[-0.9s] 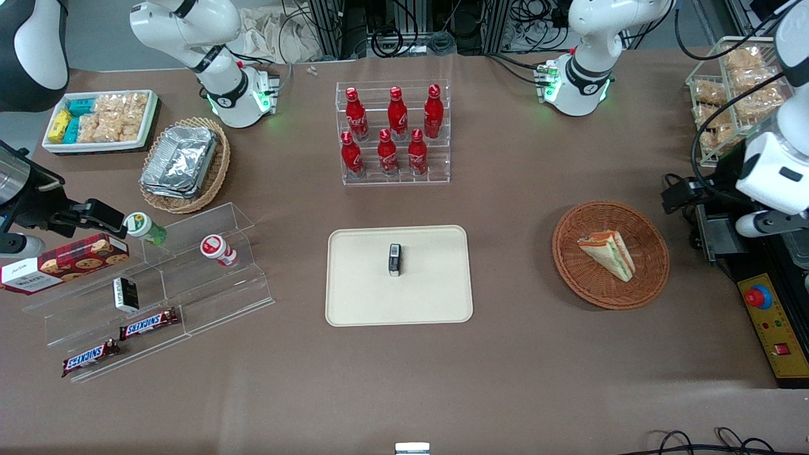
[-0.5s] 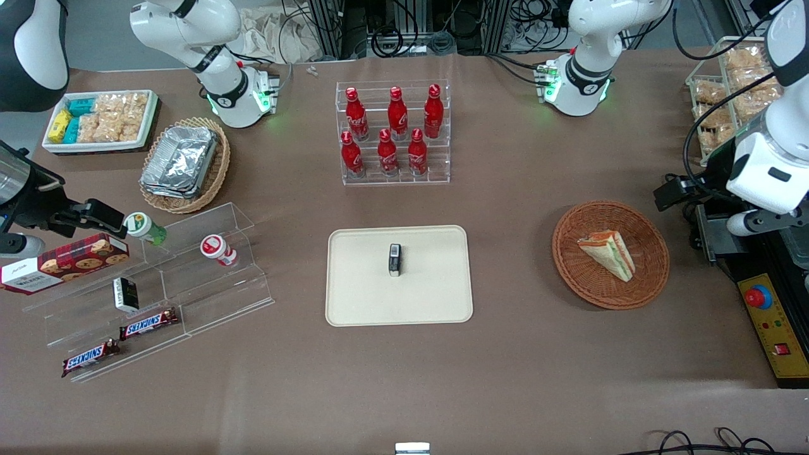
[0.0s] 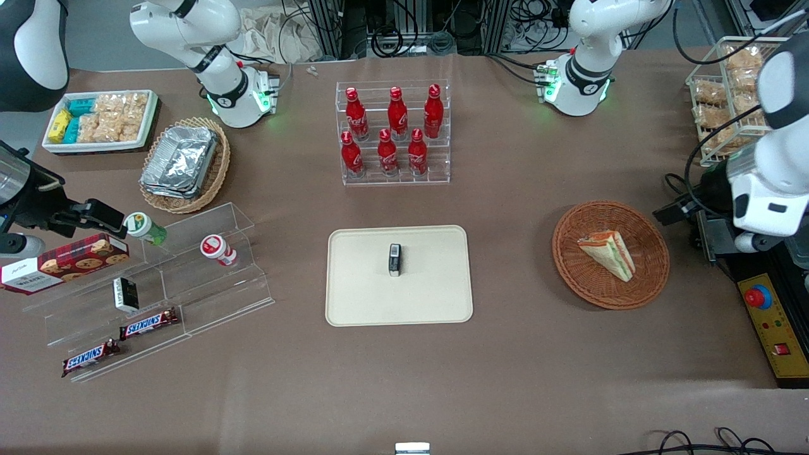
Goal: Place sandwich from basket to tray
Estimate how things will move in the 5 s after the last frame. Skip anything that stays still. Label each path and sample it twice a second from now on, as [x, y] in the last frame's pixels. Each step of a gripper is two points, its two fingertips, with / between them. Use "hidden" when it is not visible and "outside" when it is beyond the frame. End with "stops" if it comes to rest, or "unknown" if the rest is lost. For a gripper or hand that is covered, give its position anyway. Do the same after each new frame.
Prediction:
triangular sandwich: [609, 253] [609, 253] [609, 253] [609, 253] [609, 252] [609, 251] [612, 249] [618, 246] [632, 227] [587, 222] [549, 217]
gripper: [656, 220]/[692, 195] [624, 235]/[644, 206] [616, 245]/[634, 218] [618, 253]/[633, 227] [611, 259]/[624, 232] [606, 260]/[619, 234] [606, 255]/[612, 243] [614, 248]/[618, 240] [629, 227]/[633, 222] [624, 215]/[630, 211] [534, 210]/[542, 209]

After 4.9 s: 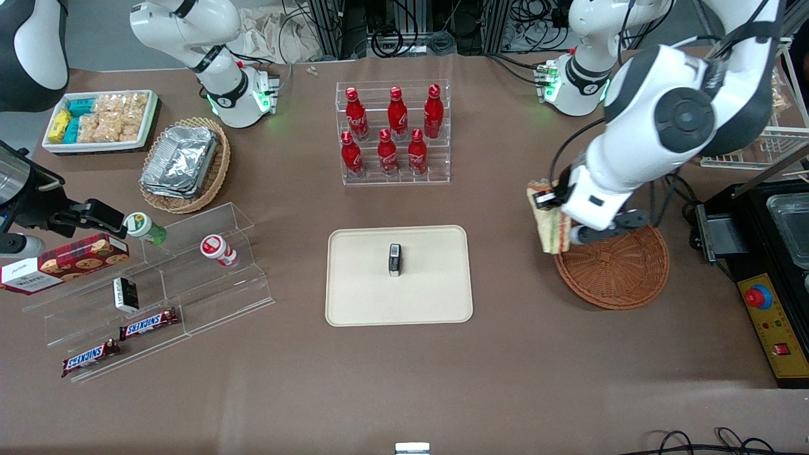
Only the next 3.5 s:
triangular sandwich: [549, 217] hidden hidden hidden hidden hidden [454, 276] [454, 276]
gripper: [544, 208]/[551, 206] [474, 231]/[482, 230] [445, 254]/[452, 253] [449, 264]/[455, 263] [441, 270]/[461, 267] [443, 275]/[480, 267] [560, 278]/[603, 259] [606, 230]/[648, 213]

